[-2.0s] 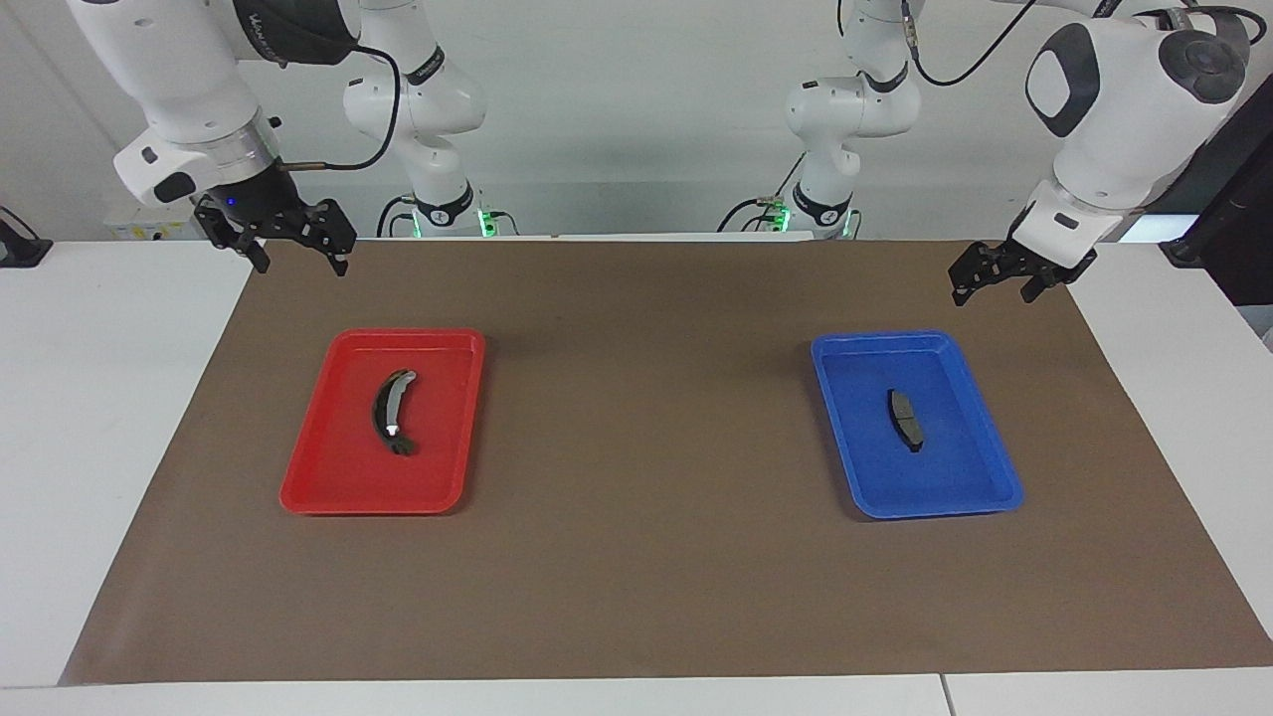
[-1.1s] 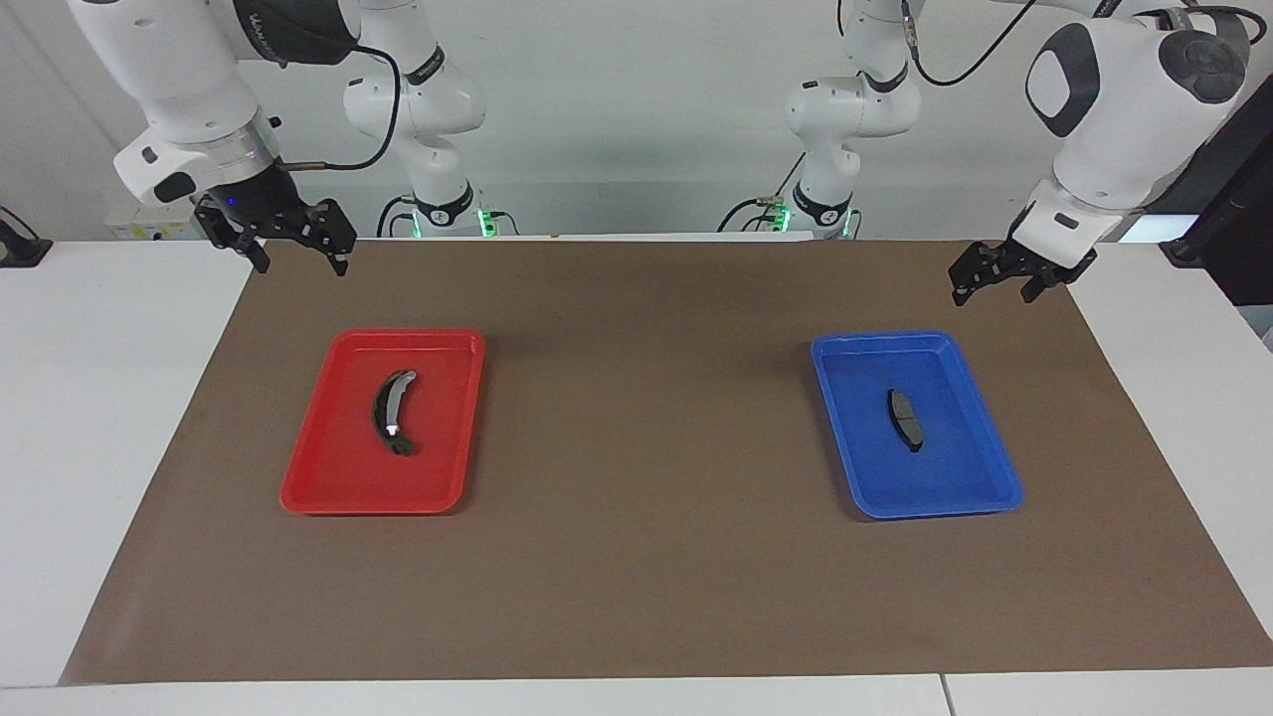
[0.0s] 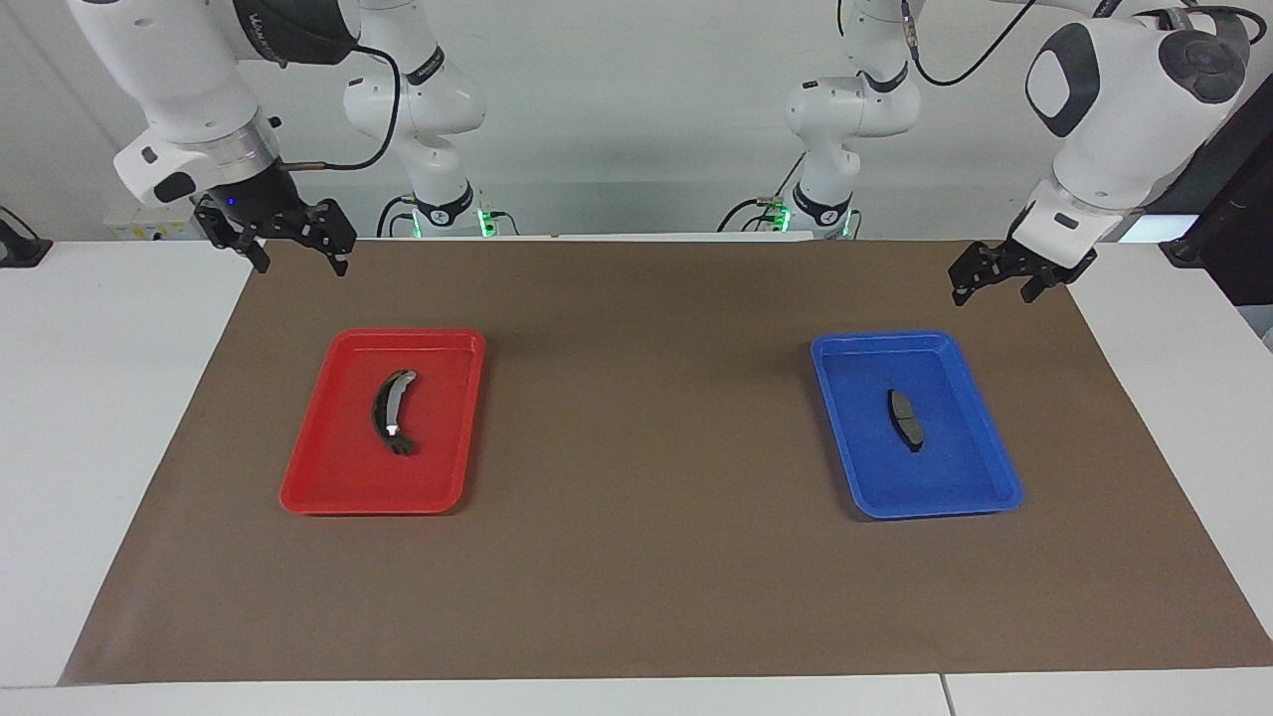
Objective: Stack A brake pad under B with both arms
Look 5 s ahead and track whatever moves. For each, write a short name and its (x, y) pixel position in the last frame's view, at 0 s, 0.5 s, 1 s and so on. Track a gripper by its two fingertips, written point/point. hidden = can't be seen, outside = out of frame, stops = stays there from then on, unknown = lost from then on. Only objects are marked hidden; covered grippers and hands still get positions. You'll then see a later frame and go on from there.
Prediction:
small dark brake pad: (905, 420) (905, 420) (905, 420) (905, 420) (905, 419) (892, 413) (799, 412) (688, 412) (662, 407) stops
robot's left gripper: (963, 299)/(1027, 295) (953, 324)/(1016, 321) (911, 369)/(967, 367) (876, 414)/(926, 413) (890, 423)/(916, 420) (901, 409)/(923, 406) (785, 414)/(807, 413) (670, 411)/(691, 412) (644, 409)/(677, 409) (698, 399)/(750, 393) (838, 383)/(892, 372)
robot's right gripper: (266, 267)/(339, 270) (266, 267)/(339, 270) (266, 267)/(339, 270) (266, 267)/(339, 270) (266, 267)/(339, 270) (265, 267)/(338, 270) (267, 289)/(339, 292) (316, 352)/(379, 354) (353, 402)/(409, 403) (362, 415)/(416, 414) (363, 414)/(413, 409)

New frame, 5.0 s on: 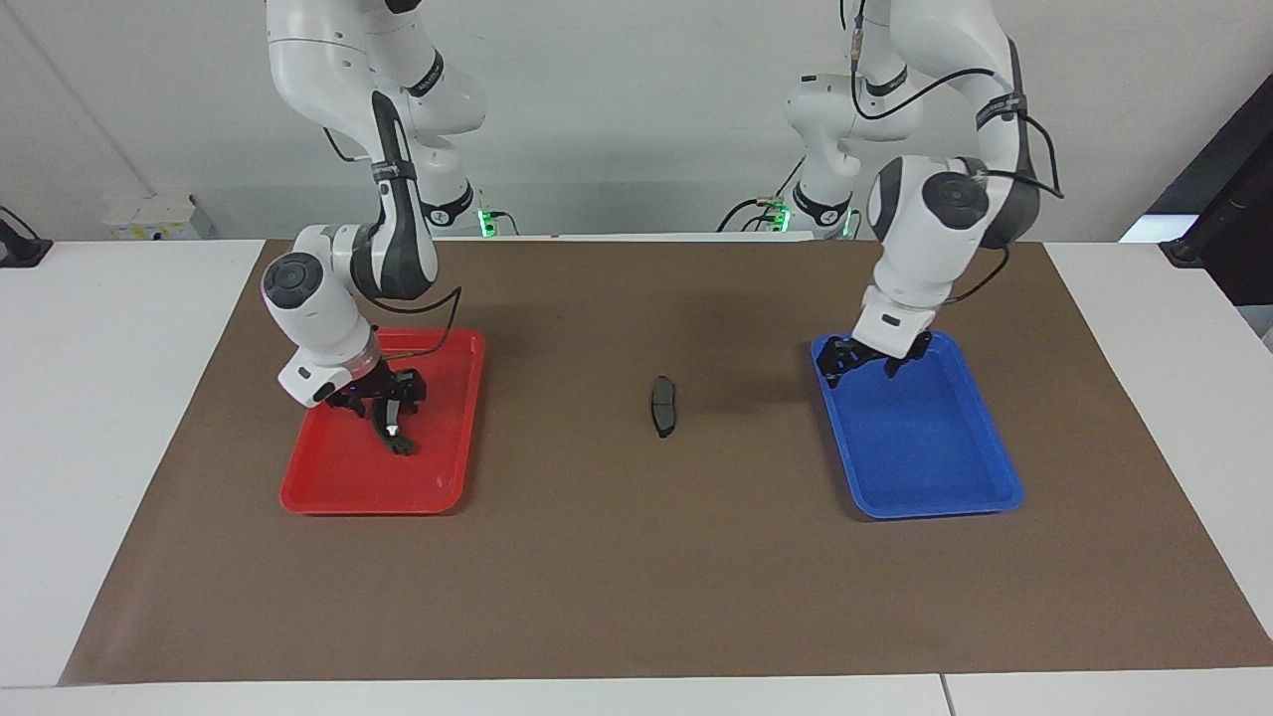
curved brake shoe: (394, 412) (394, 412) (399, 407) (465, 395) (577, 385) (641, 390) (652, 394) stops
robot's left gripper: (832, 383)/(886, 373) (957, 328)/(1016, 321) (993, 281)/(1057, 276) stops
robot's right gripper: (363, 414)/(413, 409) (373, 412)/(407, 409) (378, 407)/(403, 406) (451, 387)/(477, 388) (569, 374)/(594, 377) (624, 386)/(648, 389) (629, 389)/(653, 392) (632, 389)/(656, 392) (635, 390)/(658, 392) (633, 391)/(661, 393) (625, 383)/(677, 387)

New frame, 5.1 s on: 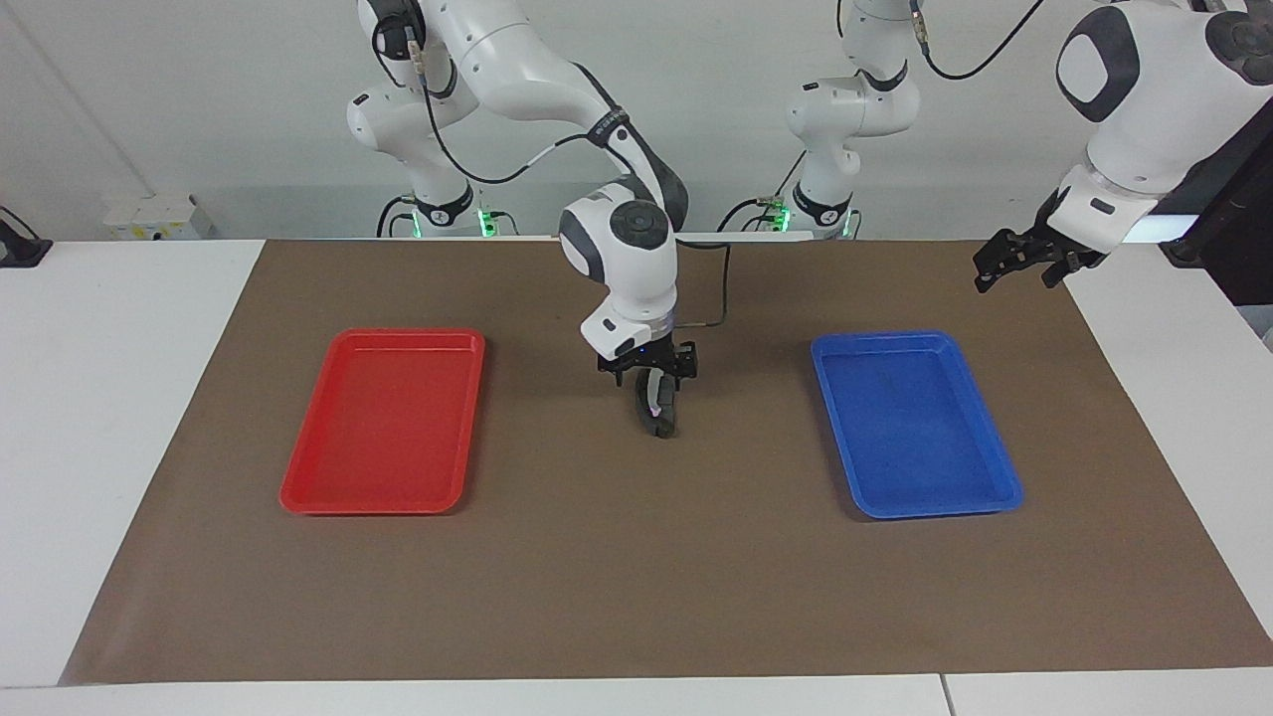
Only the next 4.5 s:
robot's right gripper: (620, 385)/(673, 389) (477, 383)/(539, 391) (346, 324)/(412, 332) (282, 274)/(347, 284) (271, 236)/(341, 245) (259, 242)/(331, 249) (257, 251)/(330, 258) stops

